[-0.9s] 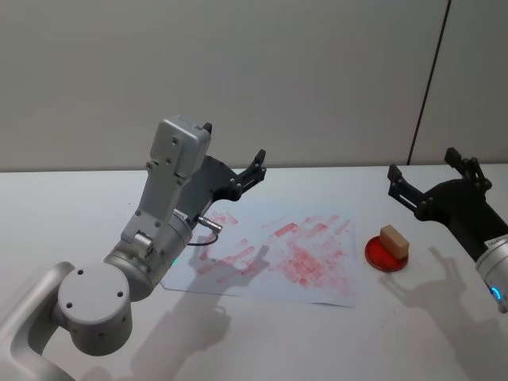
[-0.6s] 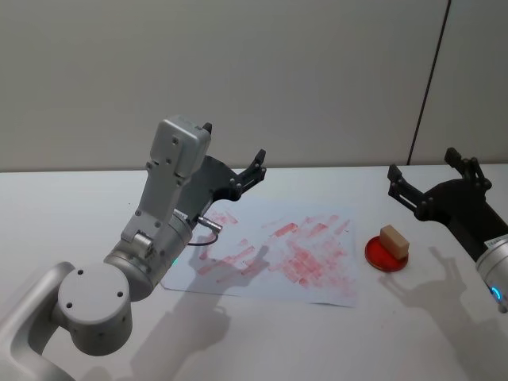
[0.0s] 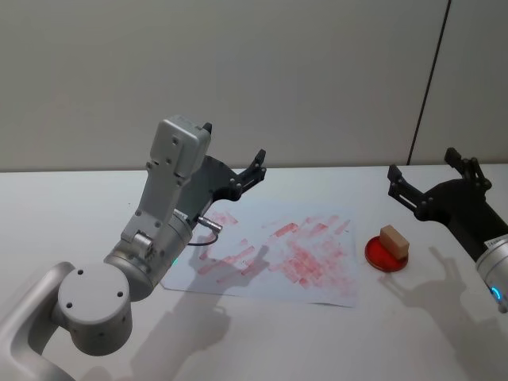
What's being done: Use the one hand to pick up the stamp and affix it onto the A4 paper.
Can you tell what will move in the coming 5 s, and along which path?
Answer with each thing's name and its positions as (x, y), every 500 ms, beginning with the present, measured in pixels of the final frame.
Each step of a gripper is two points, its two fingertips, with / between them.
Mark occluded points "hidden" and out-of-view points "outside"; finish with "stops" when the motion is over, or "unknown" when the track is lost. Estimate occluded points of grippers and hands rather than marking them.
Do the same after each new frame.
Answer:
wooden stamp: (394, 242) (394, 242) (394, 242) (394, 242) (394, 242) (394, 242) (393, 242) (387, 244) (382, 240) (361, 214) (316, 209)
robot's right gripper: (394, 170)/(448, 154) (398, 178)/(451, 162) (410, 210)/(461, 195) (403, 236)/(450, 220) (387, 243)/(432, 226) (372, 245)/(415, 227) (362, 246)/(399, 229) (368, 242)/(386, 233) (371, 238)/(380, 234) (351, 208)/(360, 203) (299, 202)/(308, 196)

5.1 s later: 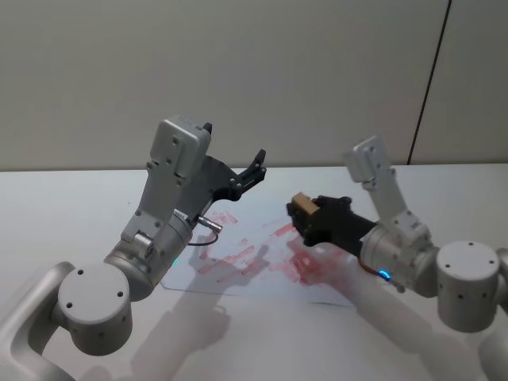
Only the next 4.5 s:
wooden stamp: (306, 210) (287, 244) (289, 259) (289, 250) (288, 225) (337, 200) (384, 213) (394, 225) (392, 234) (383, 241)
robot's right gripper: (291, 207)/(300, 201) (274, 243)/(282, 238) (278, 264)/(286, 258) (280, 265)/(288, 259) (275, 224)/(283, 218) (326, 196)/(335, 191) (373, 211)/(382, 206) (382, 224)/(392, 220) (380, 233)/(389, 228) (366, 232)/(379, 225)

